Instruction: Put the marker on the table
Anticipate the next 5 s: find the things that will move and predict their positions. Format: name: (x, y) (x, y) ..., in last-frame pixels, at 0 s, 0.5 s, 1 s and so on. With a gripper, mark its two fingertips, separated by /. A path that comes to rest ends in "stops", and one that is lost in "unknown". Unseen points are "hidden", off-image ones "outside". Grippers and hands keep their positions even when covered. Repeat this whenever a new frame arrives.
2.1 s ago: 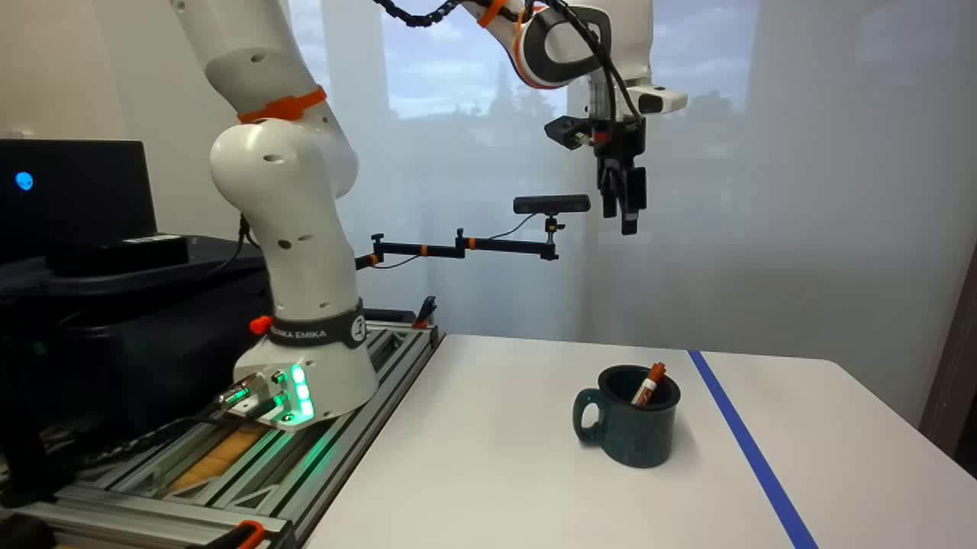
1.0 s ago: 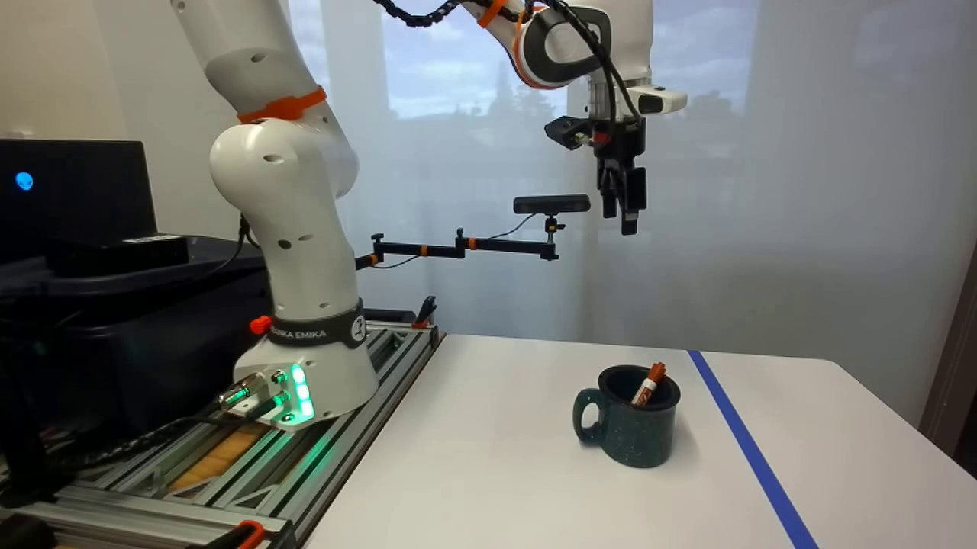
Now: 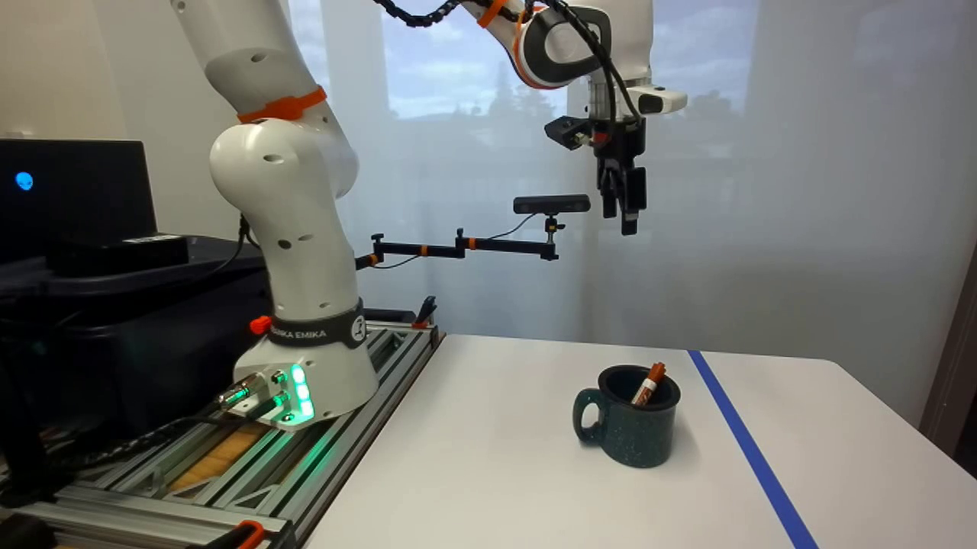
gripper: (629, 234)/(611, 219) (629, 234)/(611, 219) (628, 250)/(601, 240) (626, 280)/(598, 261) (622, 285)/(597, 263) (642, 283)/(604, 260) (652, 309)/(607, 283) (668, 341)/(622, 315) (669, 343)/(623, 317) (676, 348)/(625, 326) (660, 363)/(628, 346)

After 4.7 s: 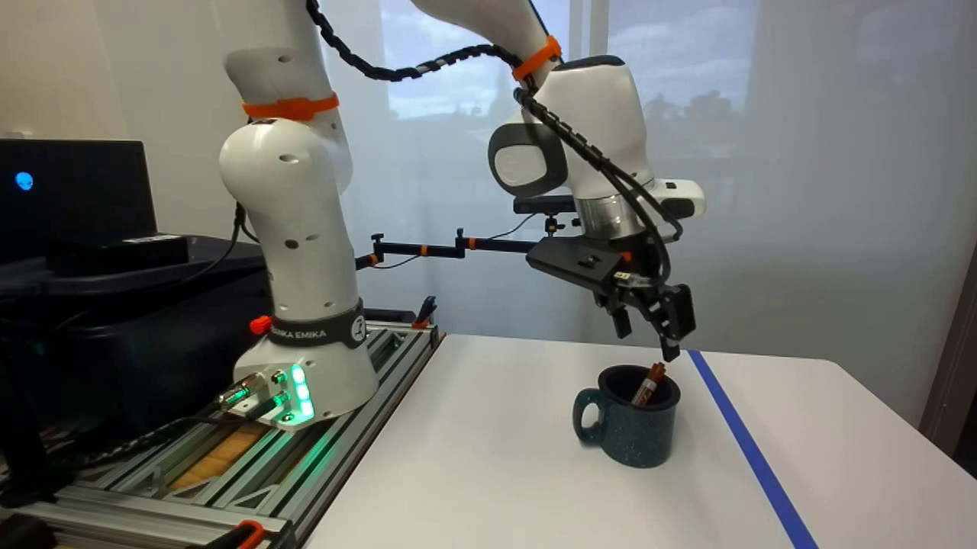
marker with orange cap: (641, 398) (641, 398) (641, 398) (641, 398) (641, 398) (641, 399) (644, 395) (649, 391) (678, 379) (675, 420) (648, 455)
gripper: (670, 356)/(625, 335) (654, 370)/(626, 354) (653, 375)/(622, 358) (657, 381)/(630, 367) (655, 401)/(629, 386) (653, 409)/(638, 400) (653, 402)/(642, 395) (668, 386)/(657, 381) (694, 369)/(681, 364) (704, 417)/(691, 409) (663, 468)/(654, 455)

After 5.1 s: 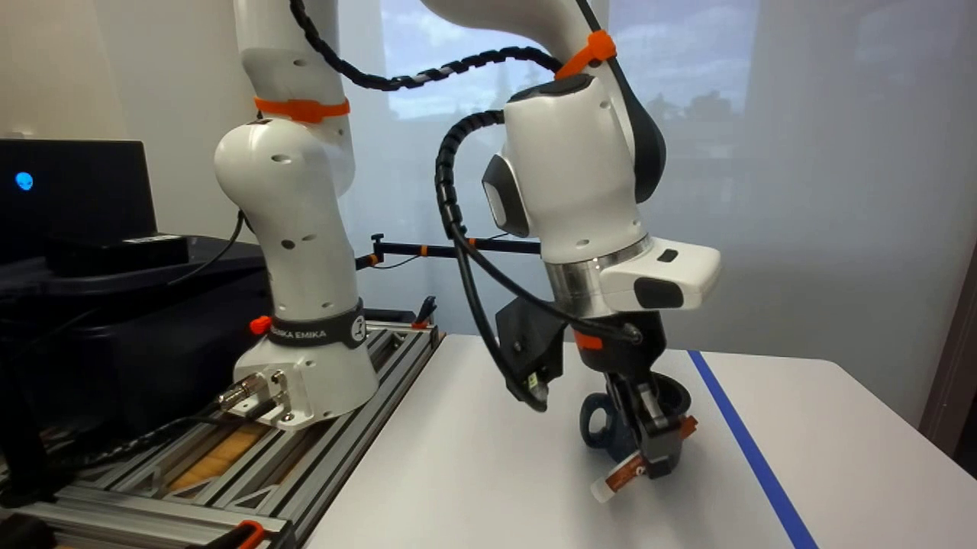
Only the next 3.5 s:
marker with orange cap: (644, 459) (607, 476) (595, 494) (613, 521) (620, 541) stops
gripper: (656, 471)/(648, 458) (613, 489)/(608, 474) (599, 507)/(595, 491) (615, 515)/(603, 485) (652, 533)/(619, 463) (640, 518)/(621, 446) (701, 440)/(669, 391) (719, 367)/(683, 337)

